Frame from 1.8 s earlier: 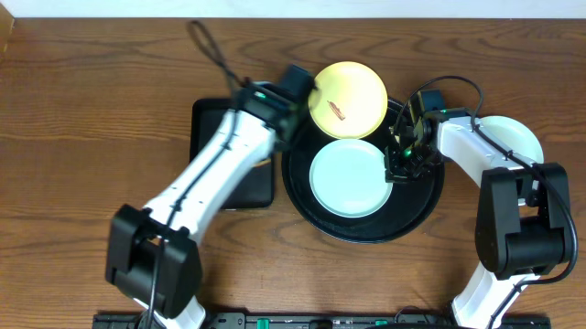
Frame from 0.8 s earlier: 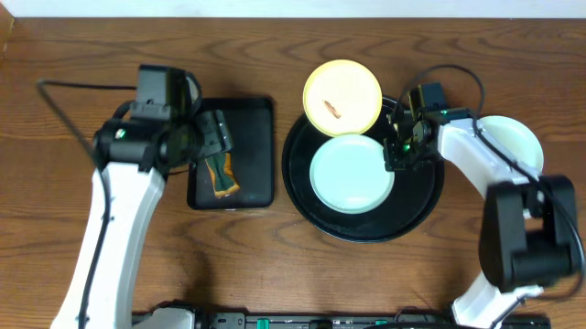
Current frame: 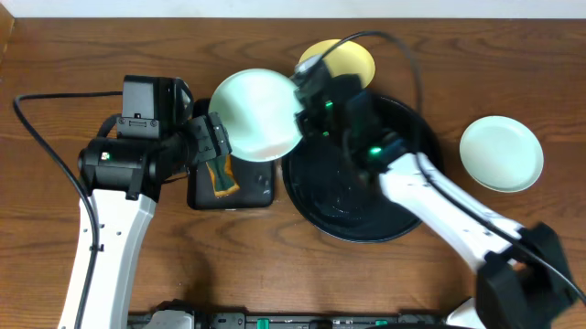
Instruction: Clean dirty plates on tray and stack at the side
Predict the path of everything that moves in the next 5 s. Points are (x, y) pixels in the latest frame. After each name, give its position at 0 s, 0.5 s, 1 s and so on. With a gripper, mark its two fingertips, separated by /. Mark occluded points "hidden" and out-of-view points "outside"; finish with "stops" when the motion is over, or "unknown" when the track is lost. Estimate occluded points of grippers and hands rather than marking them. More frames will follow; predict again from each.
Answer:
mint green plate: (256, 115) (244, 119) (244, 112) (245, 106) (245, 102) (256, 100) (308, 97) (434, 117) (515, 138) (505, 148) (501, 153)
robot's right gripper: (296, 95)/(296, 95) (275, 95)/(275, 95) (274, 86)/(274, 86) (275, 85)/(275, 85) (275, 85)/(275, 85) (289, 82)/(289, 82) (335, 104)/(335, 104) (512, 126)/(512, 126) (541, 172)/(541, 172) (506, 89)/(523, 101) (360, 63)/(383, 62)

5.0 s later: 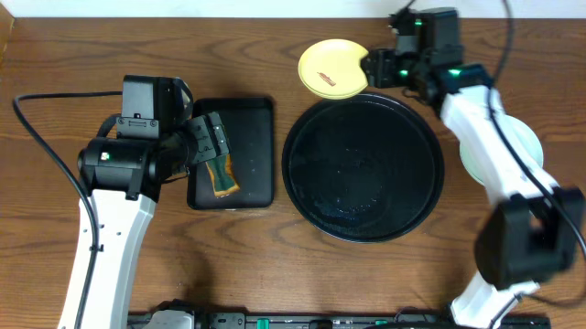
yellow plate: (336, 69) (337, 70) (347, 89) (353, 102) (353, 103) (353, 116) (352, 142) (353, 149) (359, 155) (364, 149) (353, 151)
robot's left gripper: (183, 146)/(224, 133) (183, 146)/(224, 133) (183, 146)/(224, 133) (183, 146)/(224, 133) (183, 146)/(224, 133) (183, 146)/(224, 133) (183, 146)/(224, 133) (183, 146)/(224, 133) (183, 146)/(224, 133) (195, 162)/(230, 150) (215, 170)/(230, 165)
robot's right gripper: (360, 63)/(383, 62) (345, 78)/(349, 77) (351, 121)/(351, 121) (358, 107)/(373, 107) (384, 88)/(401, 87) (392, 102)/(392, 102) (390, 151)/(394, 151) (384, 137)/(394, 136) (397, 159)/(397, 159) (404, 149)/(404, 149) (391, 147)/(391, 147)

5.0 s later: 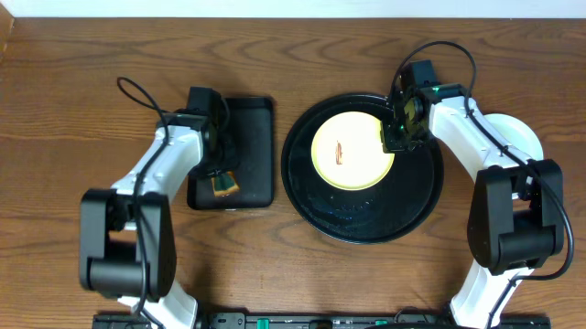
green and orange sponge: (222, 175) (223, 174) (225, 175) (226, 178) (227, 182) (251, 169) (316, 145) (337, 150) (333, 154) (331, 153) (348, 156)
robot's left gripper: (215, 170)/(230, 165) (220, 171)/(229, 168) (222, 186)/(230, 184) (218, 183)/(231, 179) (224, 178)/(226, 178) (235, 157)/(237, 156) (317, 136)/(319, 136) (351, 149)/(352, 148) (319, 151)/(321, 151) (324, 145)/(326, 145) (346, 154)/(348, 154)

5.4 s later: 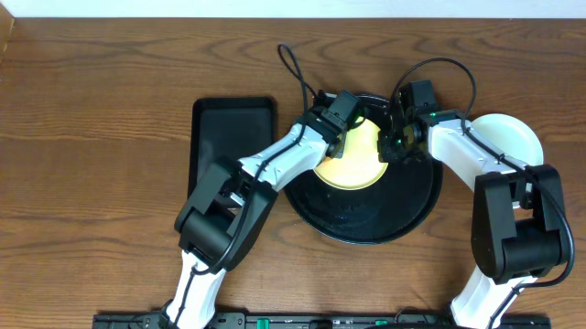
yellow plate: (349, 152) (347, 152) (346, 152) (345, 152) (336, 145) (300, 127) (252, 104) (245, 100) (250, 100) (289, 96) (365, 97)
green and orange sponge: (328, 146) (293, 145) (259, 143) (240, 154) (235, 158) stops
robot's left gripper: (315, 136)/(317, 136) (301, 109)/(303, 109) (253, 110)/(256, 110) (228, 157)/(231, 157) (189, 154)/(224, 143) (169, 163)/(210, 148) stops
robot's right gripper: (385, 154)/(385, 154) (383, 155)/(383, 155) (383, 155)/(383, 155) (383, 155)/(383, 155) (382, 151)/(382, 151) (314, 92)/(314, 92) (279, 78)/(279, 78) (273, 80)/(273, 80) (272, 82)/(272, 82) (309, 95)/(309, 95) (472, 96)/(472, 96)

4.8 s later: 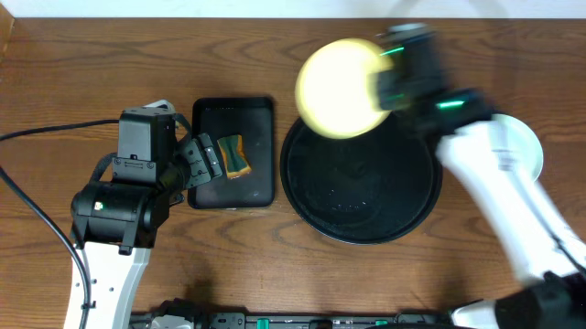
yellow plate: (344, 89) (397, 110) (450, 131) (503, 152) stops
robot's left gripper: (168, 163)/(210, 148) (168, 163)/(210, 148) (168, 163)/(210, 148) (168, 163)/(210, 148) (168, 163)/(210, 148) (168, 163)/(210, 148) (168, 163)/(210, 148) (168, 163)/(210, 148) (167, 163)/(210, 149) (136, 169)/(176, 153) (150, 186)/(187, 177)
robot's right gripper: (398, 79)/(398, 79) (524, 142)/(524, 142) (525, 150)/(537, 167) (441, 120)/(479, 125) (417, 179)/(463, 167) (416, 210)/(467, 192) (408, 199)/(456, 182) stops

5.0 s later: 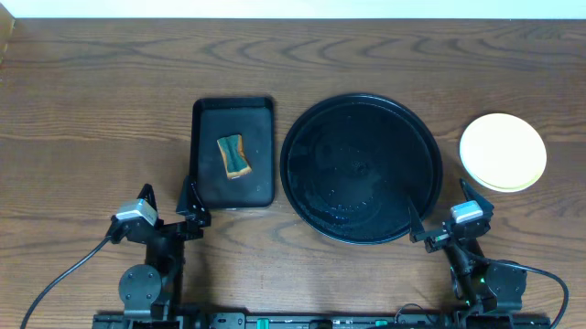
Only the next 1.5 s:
robot's left gripper: (150, 186)/(187, 177) (162, 191)/(198, 182) stops

